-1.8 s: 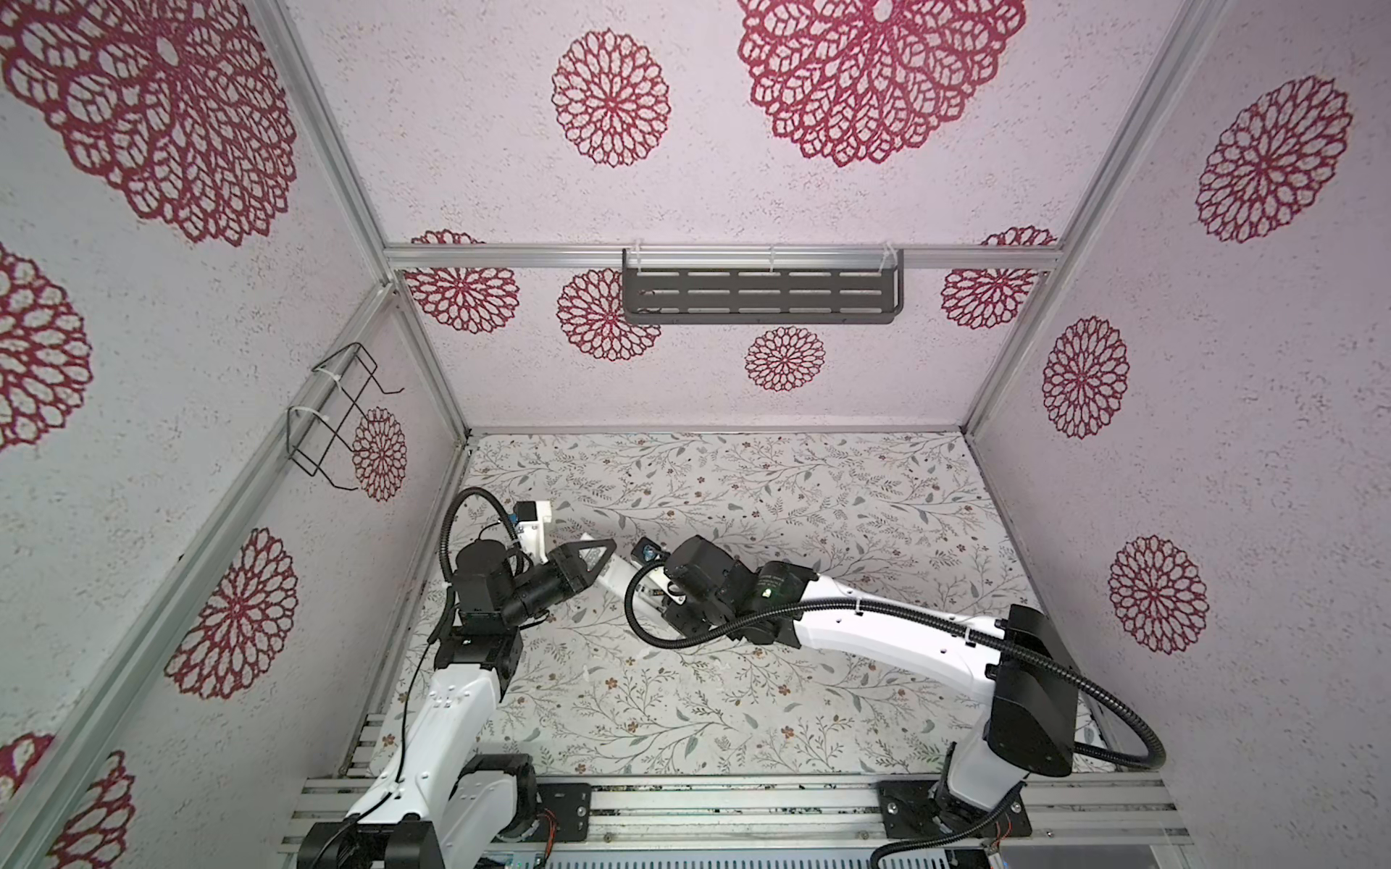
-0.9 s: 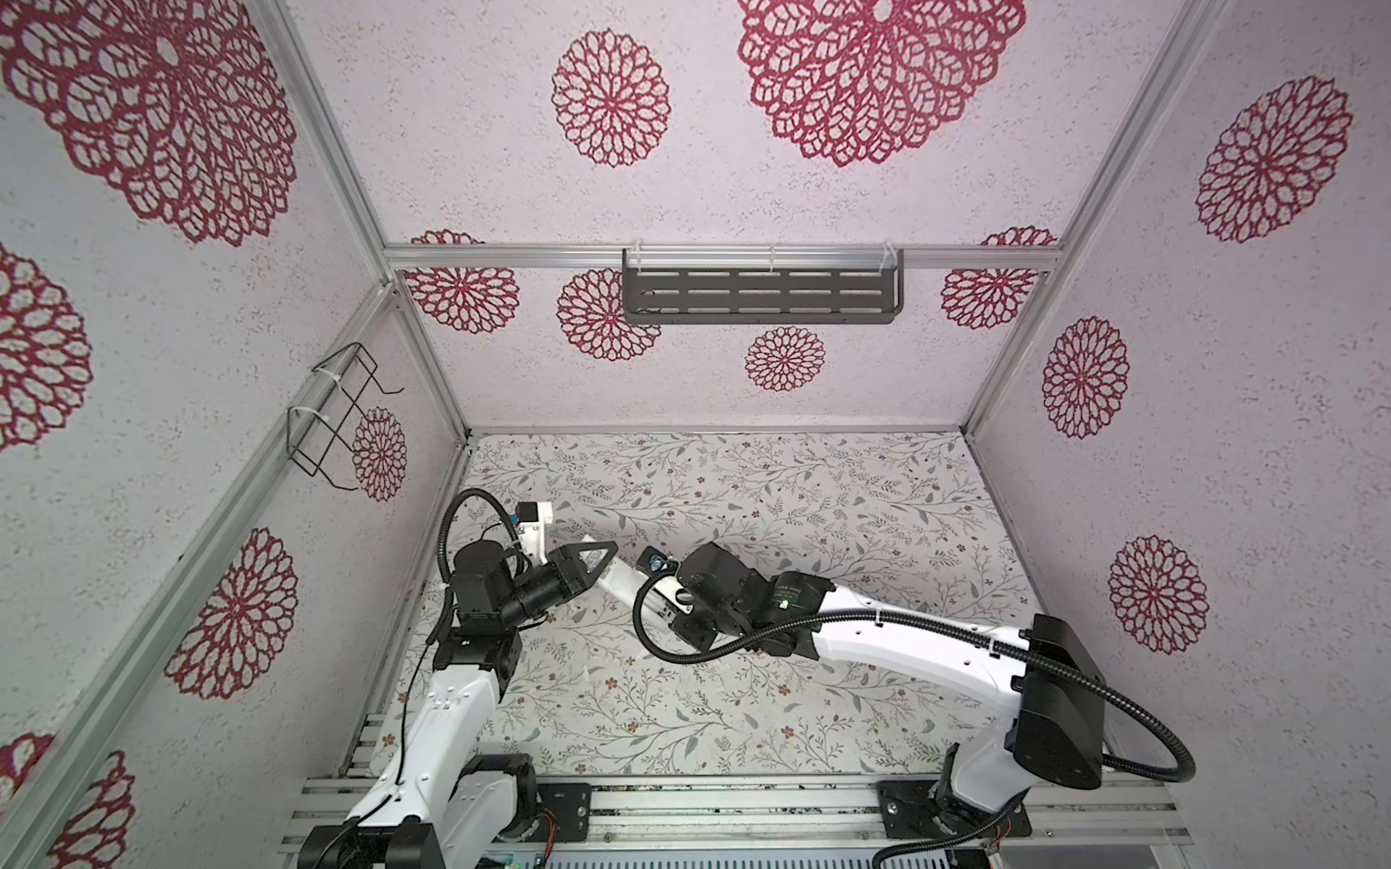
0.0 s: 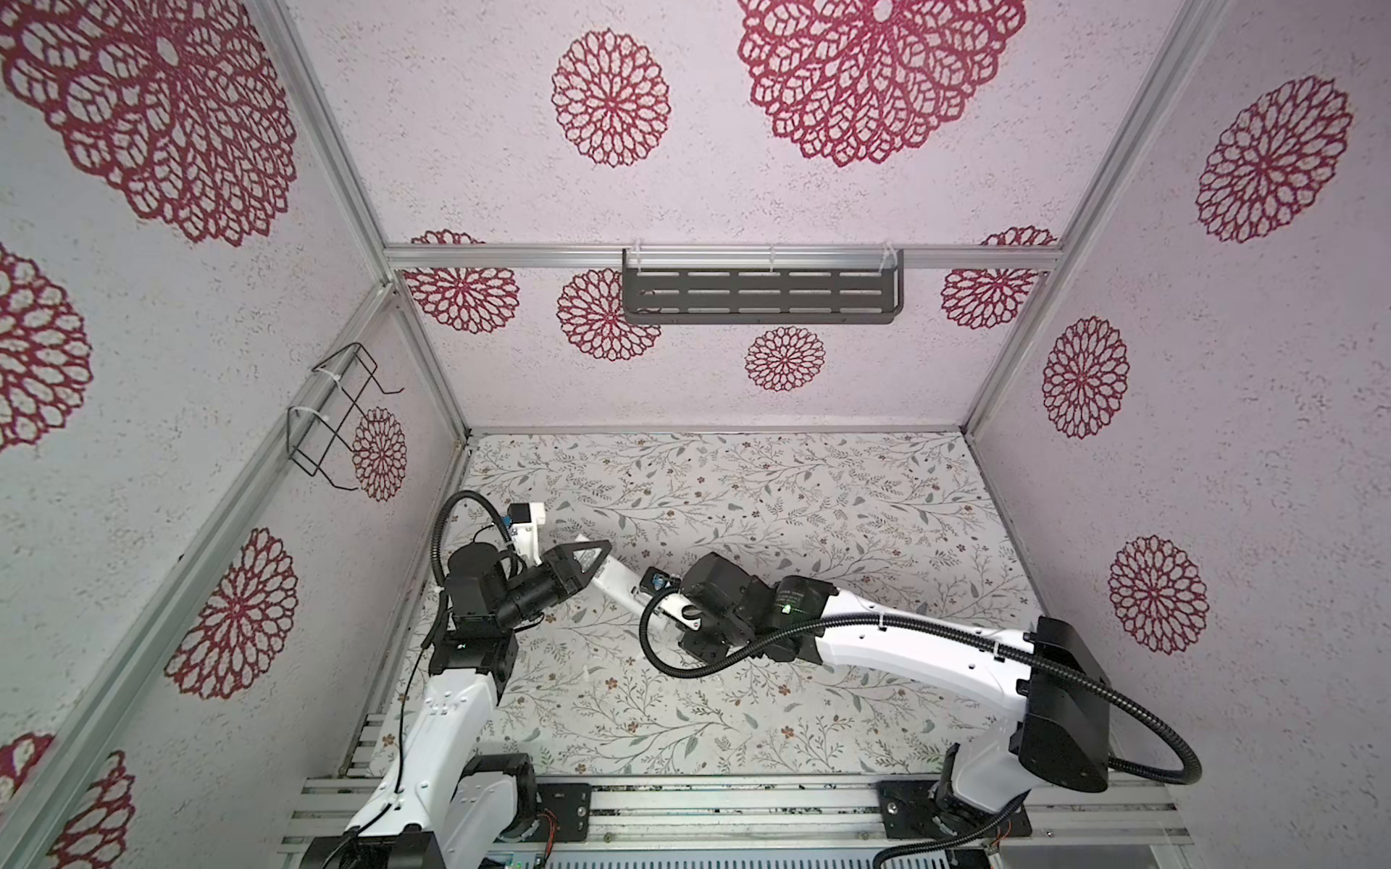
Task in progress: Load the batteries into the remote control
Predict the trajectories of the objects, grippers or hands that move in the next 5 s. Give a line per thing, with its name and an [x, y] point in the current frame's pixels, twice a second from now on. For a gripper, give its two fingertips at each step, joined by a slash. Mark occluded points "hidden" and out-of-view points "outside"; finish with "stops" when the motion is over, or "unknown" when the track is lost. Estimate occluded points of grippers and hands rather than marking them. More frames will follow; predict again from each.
robot's right gripper: [680, 626]/[683, 621] [674, 621]/[677, 617] [674, 624]/[676, 618] [671, 618]/[675, 611] [671, 612]/[675, 606] [671, 609]/[676, 599] [670, 610]/[677, 598] [665, 614]/[675, 598] [664, 617]/[674, 599] [669, 623]/[683, 600] [690, 589]/[712, 575]

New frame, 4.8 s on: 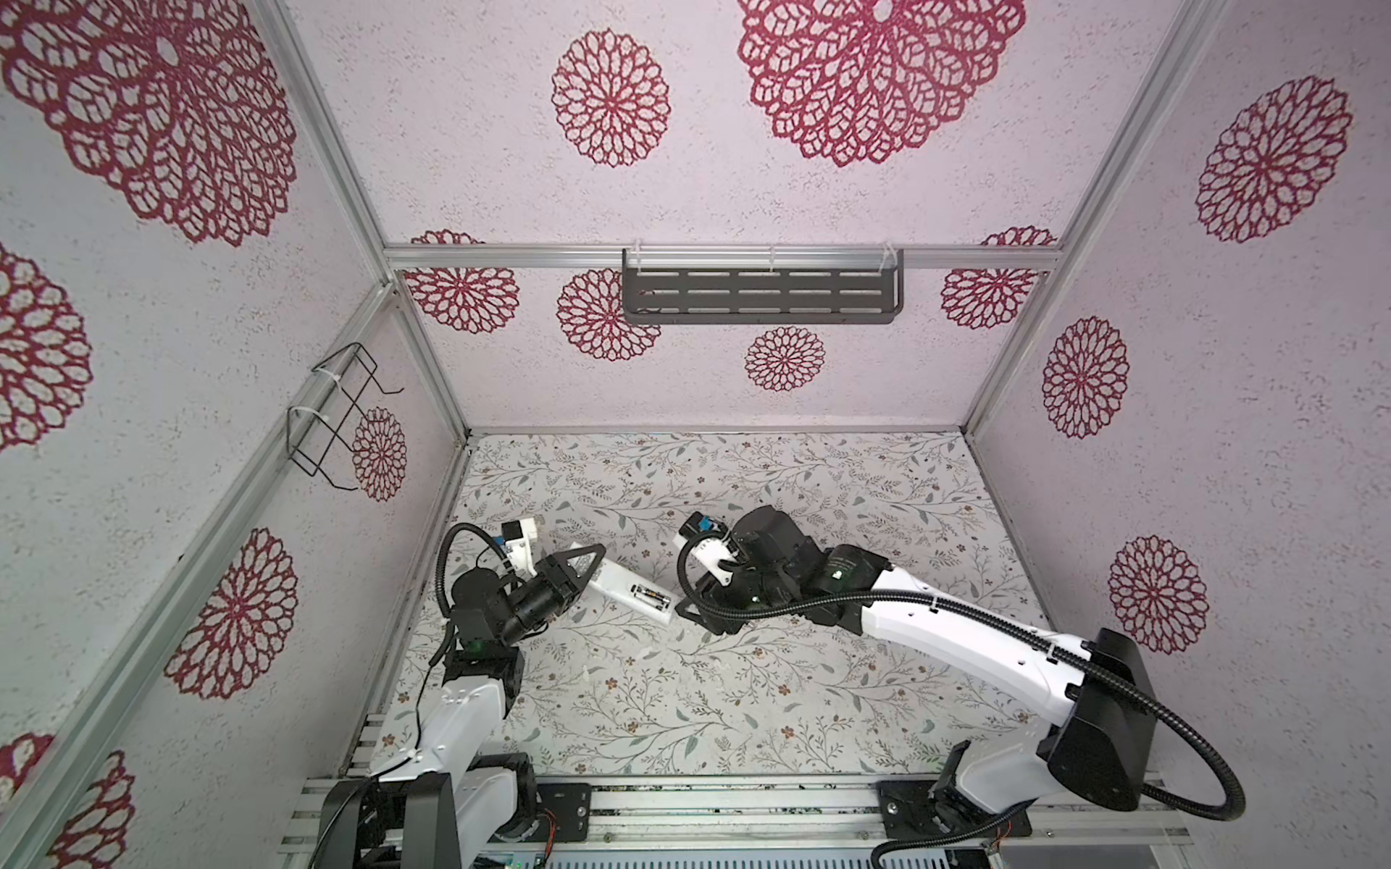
robot's right gripper: [678, 610]/[697, 588] [684, 582]/[701, 578] [675, 577]/[689, 577] [669, 577]/[680, 579] [668, 577]/[678, 579] [667, 579]/[677, 581] [665, 582]/[675, 583] [660, 576]/[670, 579] [655, 575]/[670, 578] [651, 580]/[670, 581] [671, 581]/[695, 574]

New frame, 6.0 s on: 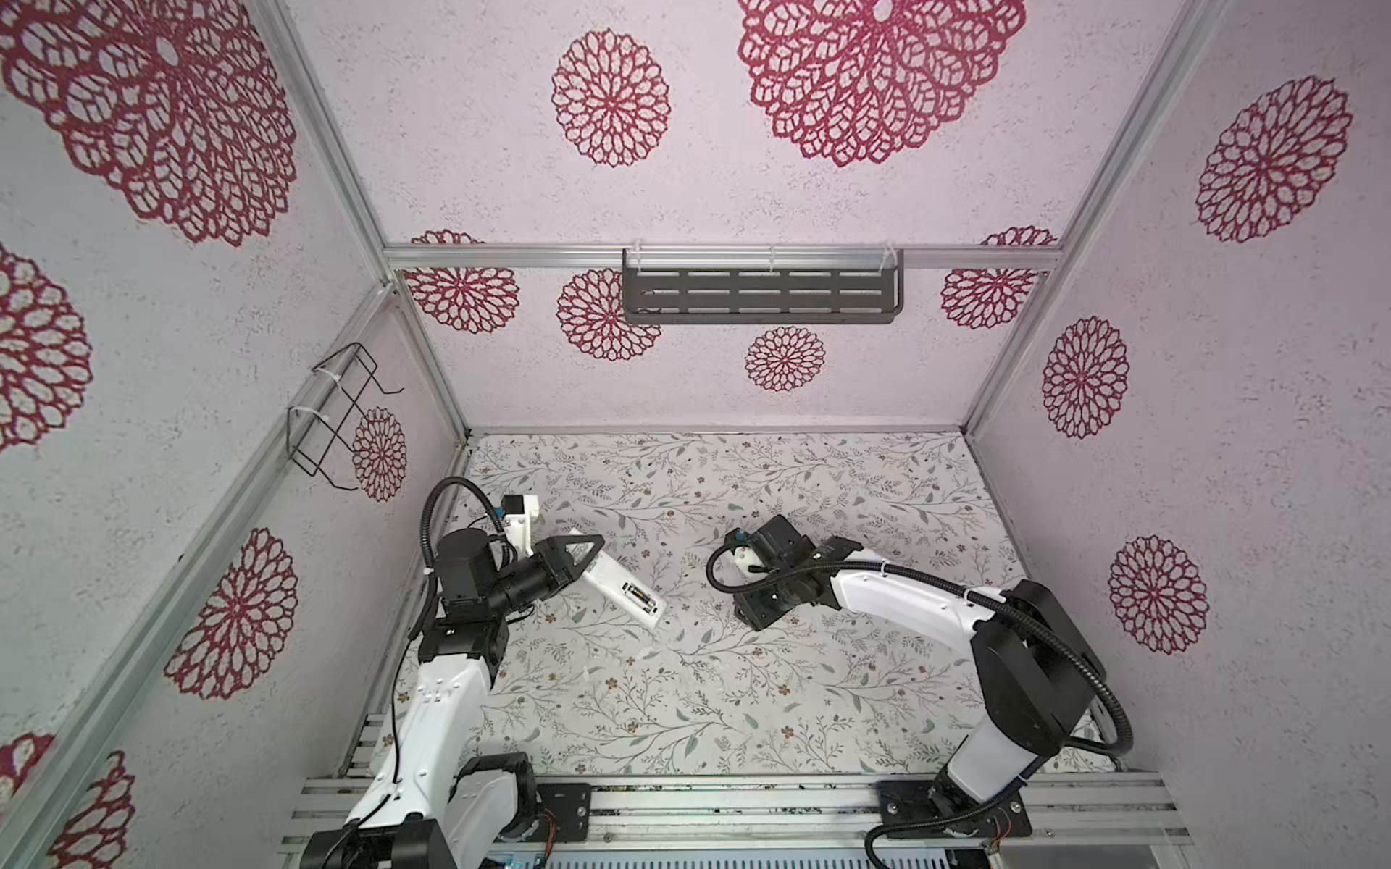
robot's right gripper: [738, 614]/[759, 600] [737, 621]/[756, 607] [737, 622]/[757, 608] [738, 627]/[756, 614] [734, 640]/[752, 629] [734, 641]/[749, 629] [740, 636]/[744, 630] [736, 642]/[748, 613] [712, 638]/[739, 629] [701, 612]/[730, 632] [696, 611]/[724, 629]

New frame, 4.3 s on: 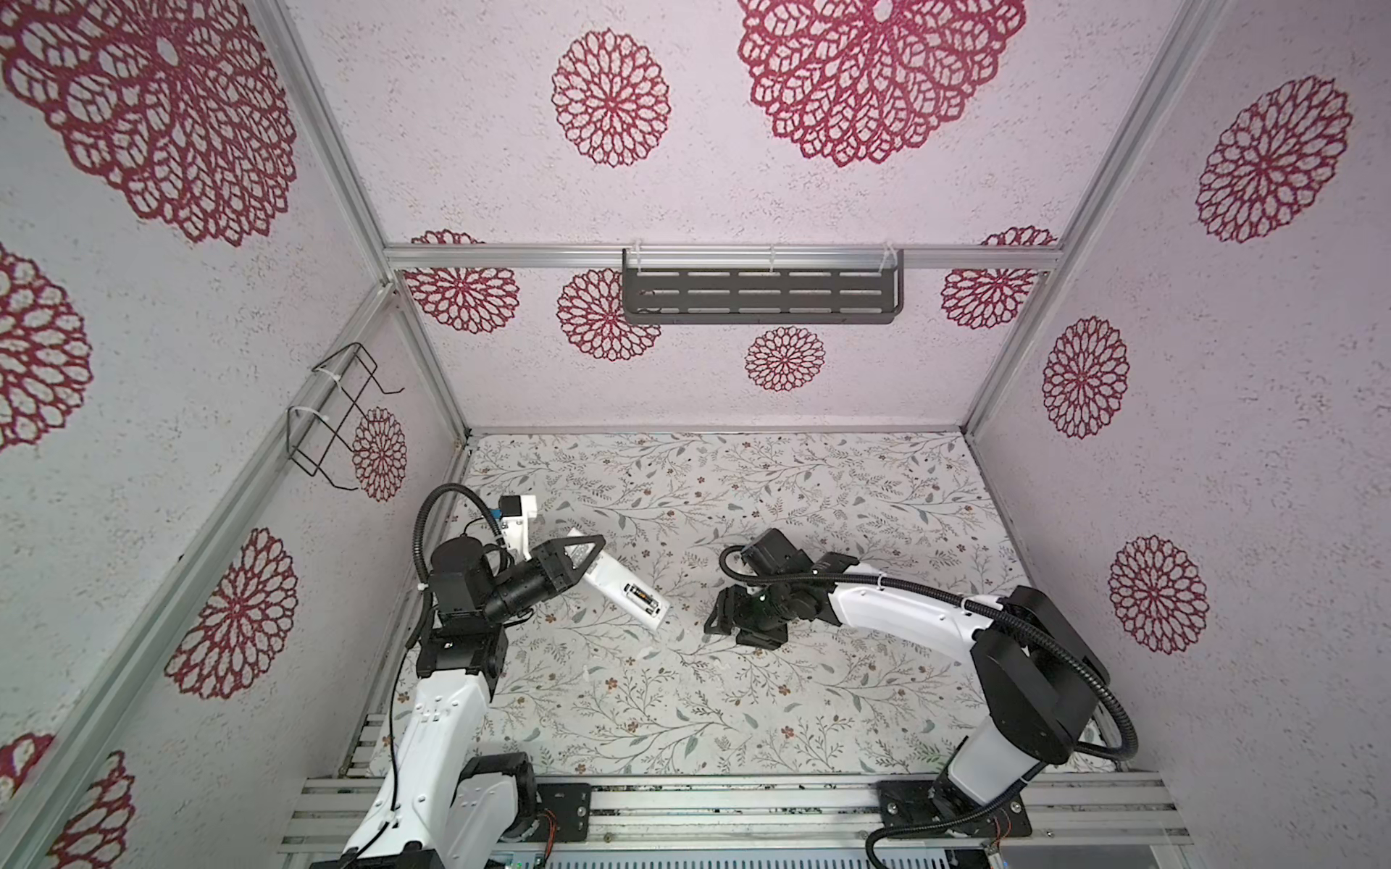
robot's right gripper: [706, 628]/[736, 639] [686, 592]/[709, 608] [710, 629]/[741, 652] [710, 613]/[739, 644] [715, 616]/[737, 641] [722, 617]/[740, 640] [733, 619]/[743, 631] [734, 602]/[750, 613] [734, 579]/[765, 588] [737, 602]/[755, 599] [746, 615]/[758, 611]

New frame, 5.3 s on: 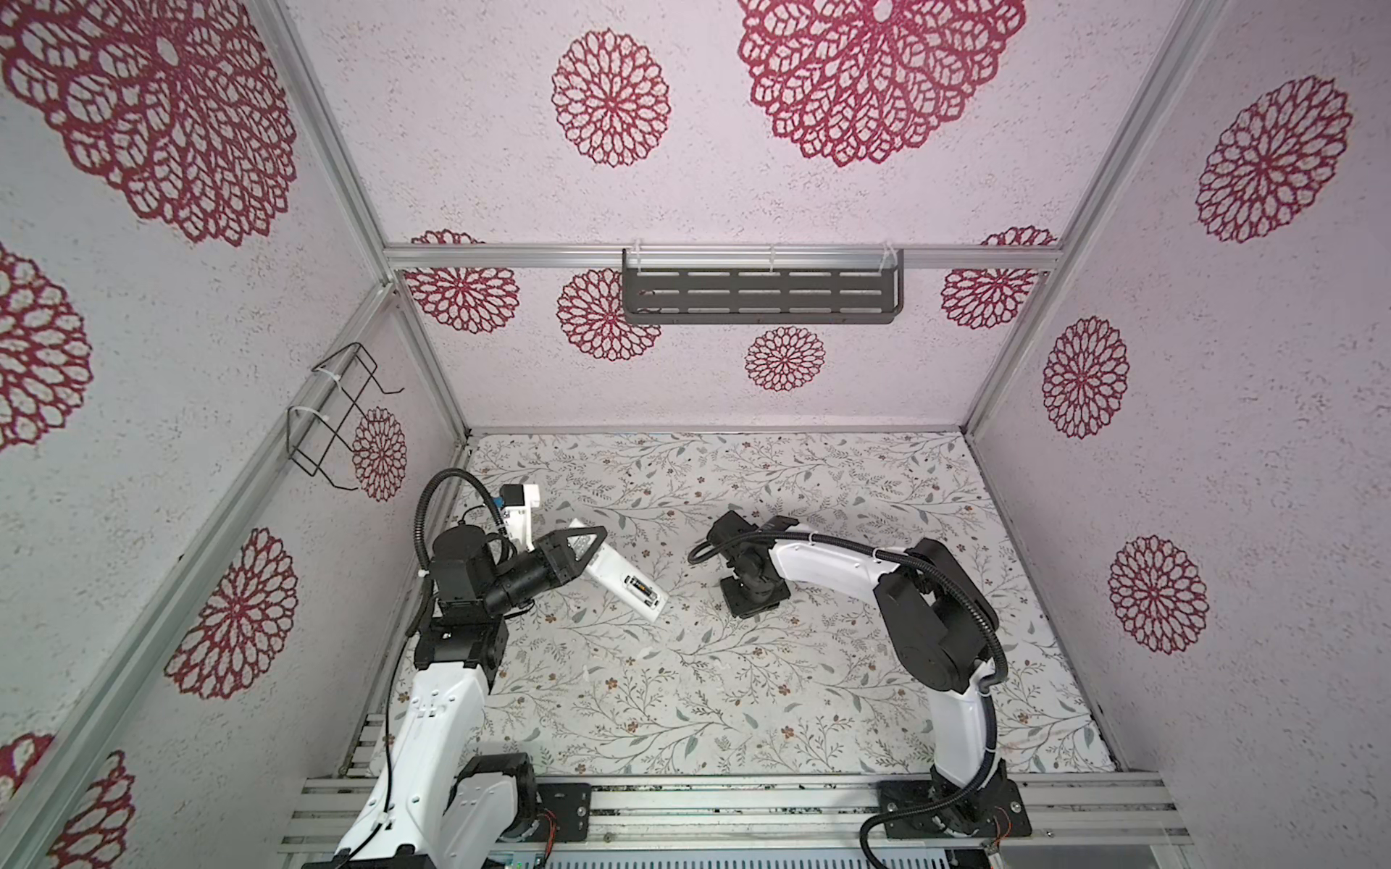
robot's right gripper: [742, 611]/[754, 607] [741, 601]/[749, 598] [742, 598]/[746, 597] [723, 561]/[727, 560] [647, 572]/[650, 569] [641, 583]/[643, 580] [642, 579]/[644, 575] [645, 592]/[647, 588] [637, 595]/[639, 591] stops

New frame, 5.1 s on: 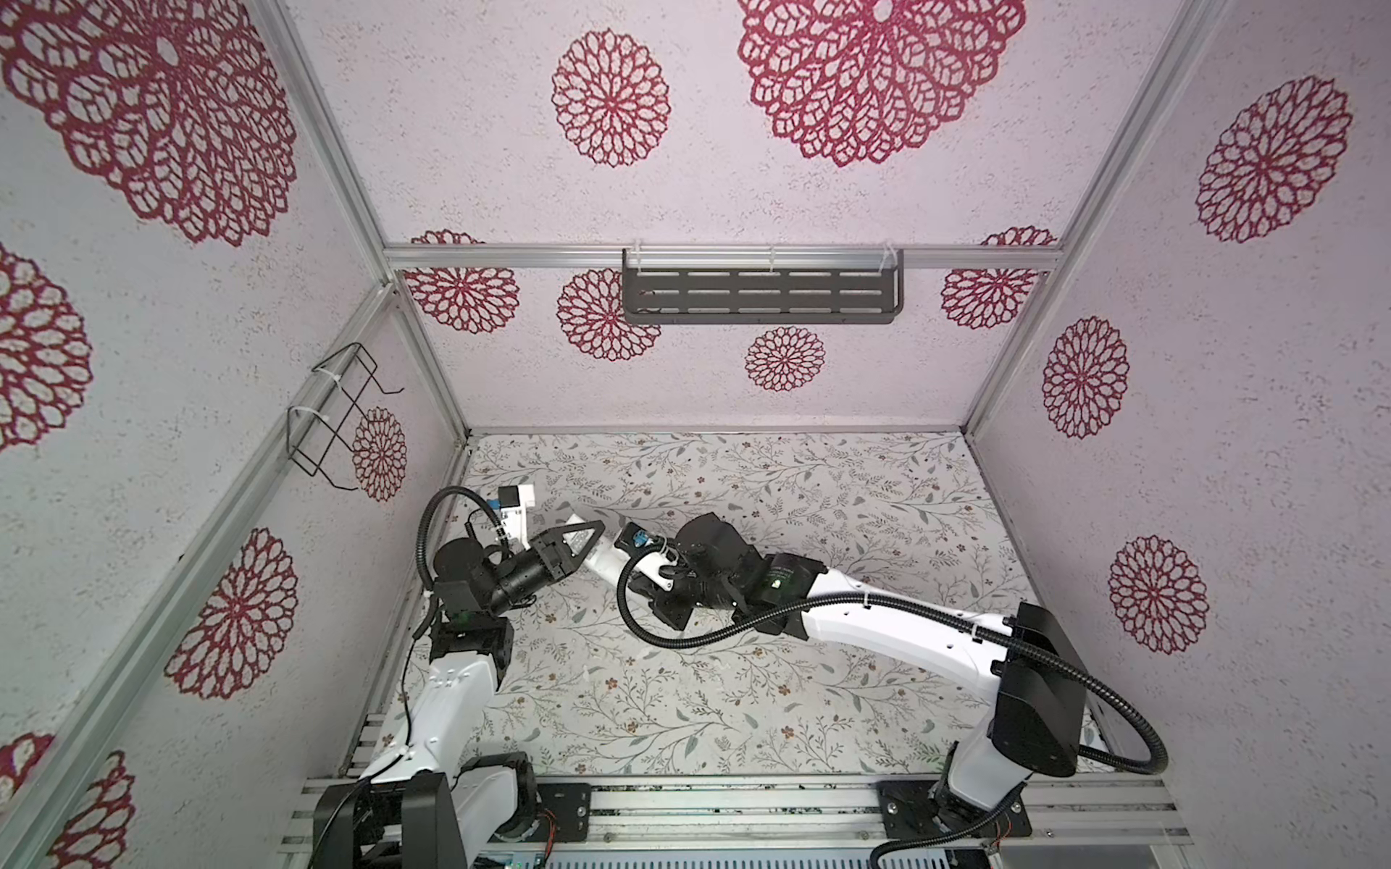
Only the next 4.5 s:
robot's right gripper: [633, 587]/[635, 583] [632, 580]/[634, 576] [631, 583]/[636, 573] [632, 591]/[640, 577] [637, 597]/[647, 578] [638, 594]/[649, 575] [635, 594]/[649, 570] [629, 582]/[645, 555] [646, 538]/[668, 512] [670, 567]/[684, 549]

